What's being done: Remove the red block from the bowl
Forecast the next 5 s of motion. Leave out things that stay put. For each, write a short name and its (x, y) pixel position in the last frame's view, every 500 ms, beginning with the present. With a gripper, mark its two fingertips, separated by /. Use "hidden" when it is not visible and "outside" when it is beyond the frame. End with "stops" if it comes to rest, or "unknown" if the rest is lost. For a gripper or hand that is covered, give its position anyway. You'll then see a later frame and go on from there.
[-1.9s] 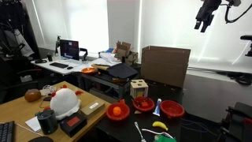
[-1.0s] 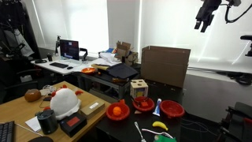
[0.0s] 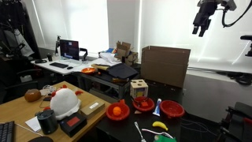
gripper: (200, 37)/(194, 34) (186, 51)/(180, 50) (170, 66)/(162, 66) (165, 83)/(157, 85) (158, 90)/(150, 92) (155, 94)/(147, 96) (151, 99)/(142, 101) (150, 102)/(141, 104) stops

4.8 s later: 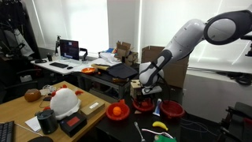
red block: (144, 105) (145, 105) (145, 105) (145, 101) (146, 98) (149, 99) (152, 109) (153, 123) (148, 129) (144, 126) (142, 124)
gripper: (151, 103)/(141, 105) (150, 103)/(141, 105) (149, 106)/(141, 108) (146, 106)/(141, 107) (149, 99)/(143, 100) (152, 100)/(147, 102) (155, 109)/(152, 112) (156, 122)/(153, 126) (151, 129)/(148, 133) (145, 125)/(142, 129) (145, 123)/(142, 127)

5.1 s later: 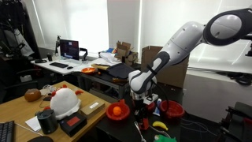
red block: (143, 124) (149, 128) (151, 130) (149, 130) (148, 130) stops
gripper: (146, 124)/(143, 127) (153, 129)/(150, 132) (154, 130)/(151, 133) (151, 129)/(148, 133) (149, 129)/(146, 133) (150, 126)/(145, 133) (150, 118)/(145, 124) (149, 103)/(143, 108) (152, 91)/(146, 94) (156, 77)/(149, 79) (161, 65)/(155, 66)

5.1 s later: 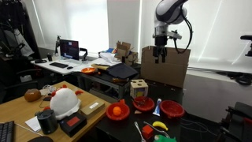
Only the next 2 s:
gripper: (163, 63)/(157, 64) (165, 58)/(160, 58) (166, 50)/(160, 50) (165, 45)/(160, 45) (162, 48)/(156, 49)

